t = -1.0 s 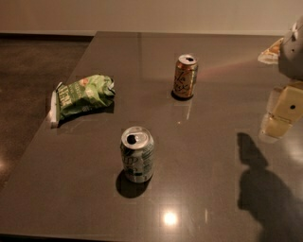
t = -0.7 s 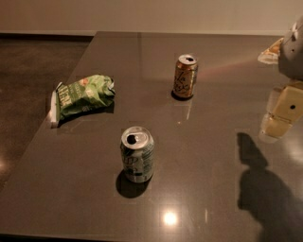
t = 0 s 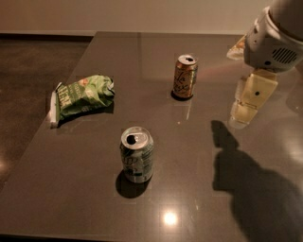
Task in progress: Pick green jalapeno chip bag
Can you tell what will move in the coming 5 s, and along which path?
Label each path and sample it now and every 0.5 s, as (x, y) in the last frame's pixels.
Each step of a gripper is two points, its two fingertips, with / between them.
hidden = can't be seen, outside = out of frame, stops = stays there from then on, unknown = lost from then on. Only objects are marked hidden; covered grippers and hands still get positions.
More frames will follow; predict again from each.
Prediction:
green jalapeno chip bag: (82, 98) (82, 98) (82, 98) (82, 98) (82, 98) (82, 98) (82, 98) (82, 98) (80, 100) (82, 94) (79, 84)
robot gripper: (237, 125)/(229, 55) (203, 102)/(200, 41) (174, 98)/(173, 43) (148, 104)/(146, 52) (122, 109)/(119, 60) (114, 111)/(112, 66) (107, 113)/(106, 72) (104, 108)/(105, 82) (103, 102)/(104, 93) (102, 89)/(103, 82) (99, 77)/(100, 70)

